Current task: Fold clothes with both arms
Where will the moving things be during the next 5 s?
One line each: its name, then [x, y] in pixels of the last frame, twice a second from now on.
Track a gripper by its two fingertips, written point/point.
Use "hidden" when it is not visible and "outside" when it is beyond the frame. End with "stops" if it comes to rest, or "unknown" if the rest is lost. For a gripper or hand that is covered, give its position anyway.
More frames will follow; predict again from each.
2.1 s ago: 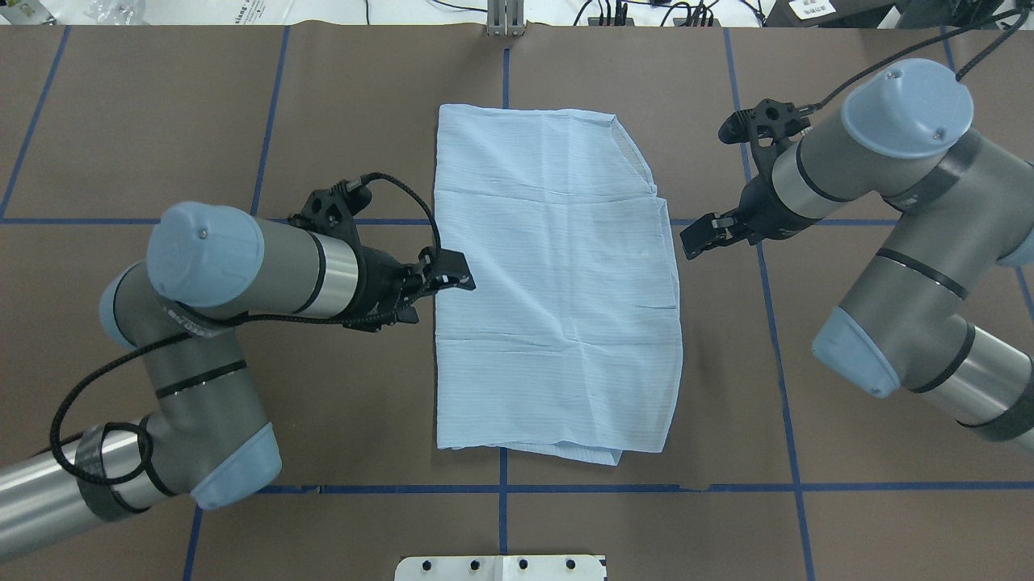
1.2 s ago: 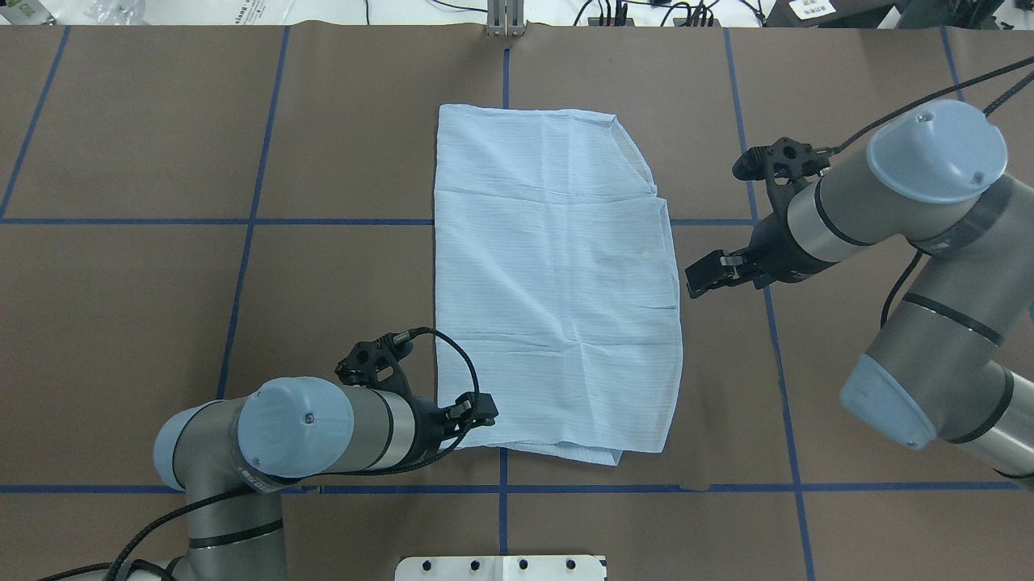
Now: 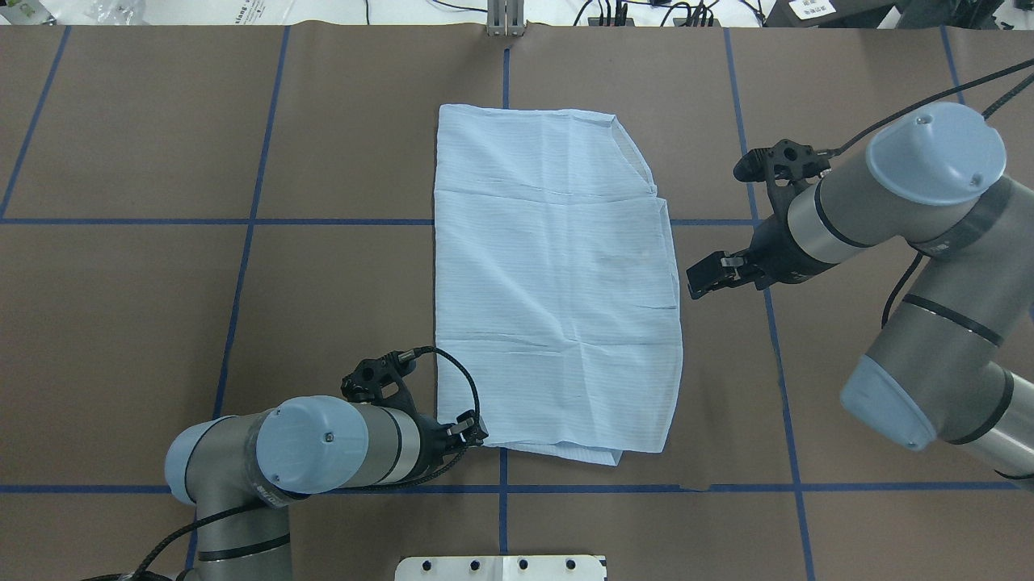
robot's left gripper: [439, 455]/[479, 435] [444, 445]/[472, 431] [456, 436]/[460, 434] [459, 433]/[459, 433] stops
robot's right gripper: [693, 292]/[753, 283] [694, 292]/[753, 283] [693, 292]/[753, 285] [668, 317]/[730, 317] [613, 369]/[677, 384] [583, 409]/[644, 439] [583, 419]/[641, 449] [583, 429]/[641, 459] [582, 440]/[638, 469] [585, 432]/[636, 459] [591, 435]/[636, 458]

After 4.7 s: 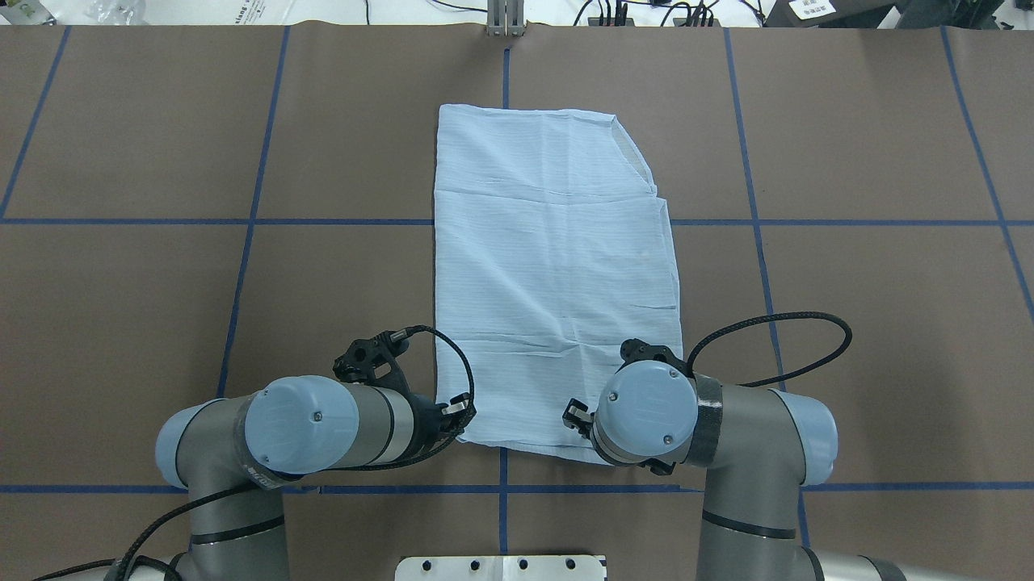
light blue shirt: [554, 282] [554, 282] [554, 282] [554, 282] [554, 282] [554, 282] [554, 282] [554, 282] [554, 282] [549, 305] [543, 336]
robot's left gripper: [458, 426]/[458, 425] [457, 426]/[458, 426] [457, 425]/[457, 425] [457, 426]/[458, 425] [457, 425]/[457, 425] [456, 425]/[456, 425] [456, 425]/[457, 425] [455, 426]/[456, 425] [457, 423]/[458, 423] [449, 427]/[449, 427] [442, 468]/[442, 467]
robot's right gripper: [588, 432]/[636, 456] [590, 437]/[637, 461] [587, 445]/[635, 469] [589, 447]/[632, 469] [590, 446]/[629, 468] [592, 445]/[628, 464] [605, 451]/[614, 456] [609, 453]/[609, 453] [603, 450]/[603, 450] [602, 451]/[602, 451] [591, 475]/[591, 475]

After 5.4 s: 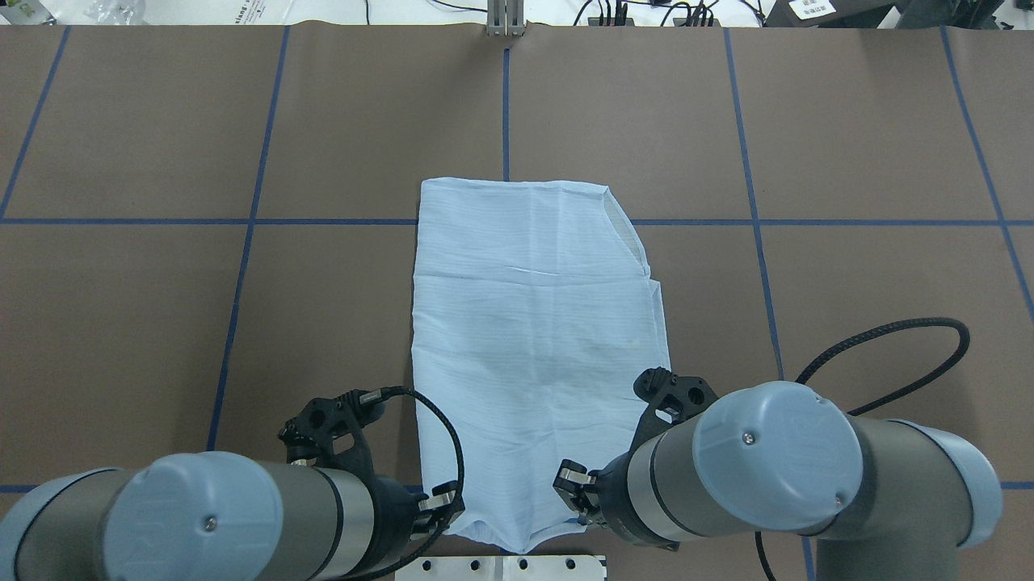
light blue shirt: [538, 360] [523, 420] [518, 409] [518, 394] [518, 382] [517, 374] [515, 367] [514, 361] [513, 357] stops
robot's left gripper: [441, 513]/[442, 513] outside [406, 556]/[407, 556] [423, 436]/[424, 435] [431, 394]/[432, 394] [420, 349]/[420, 349] [418, 302]/[418, 301] [410, 285]/[411, 284] [417, 282]/[418, 282] [416, 275]/[417, 274] [411, 270]/[411, 270]
robot's right gripper: [586, 512]/[586, 513] [591, 553]/[592, 554] [597, 513]/[598, 513] [591, 419]/[592, 419] [589, 372]/[590, 372] [582, 325]/[582, 326] [568, 301]/[569, 301] [566, 292]/[566, 292] [562, 284]/[563, 284] [561, 282]/[561, 282] [561, 276]/[561, 276]

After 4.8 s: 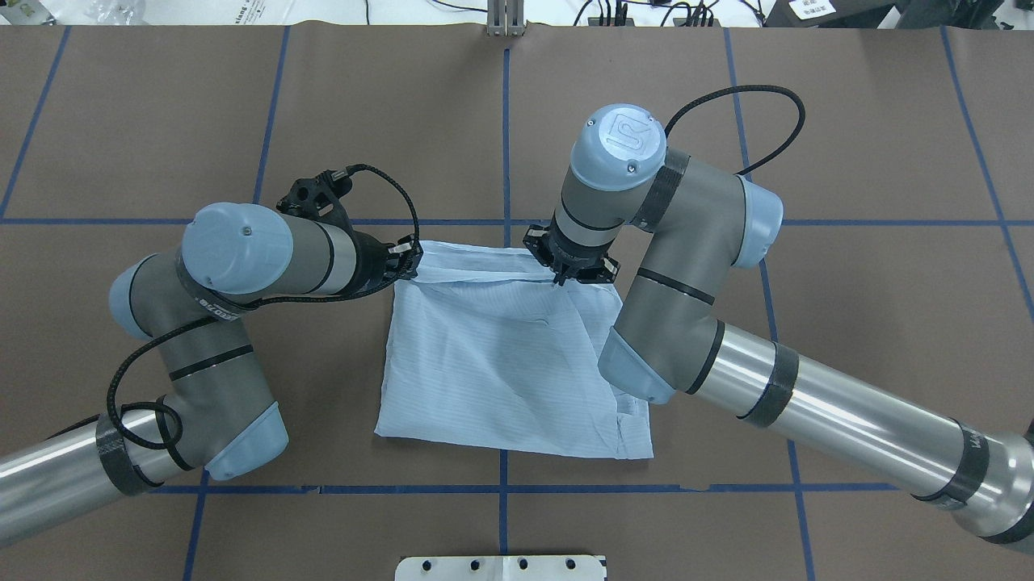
robot's left gripper: [411, 271]/[412, 271] [410, 268]/[410, 268] [376, 248]/[409, 228] [344, 239]/[394, 209] [254, 199]/[309, 177] [73, 152]/[140, 151] outside outside outside outside outside
robot's right gripper: [560, 279]/[561, 279] [560, 269]/[561, 270] [548, 249]/[585, 266] [538, 226]/[595, 248] [624, 161]/[689, 171] [810, 137]/[878, 131] [1013, 175]/outside outside outside outside outside

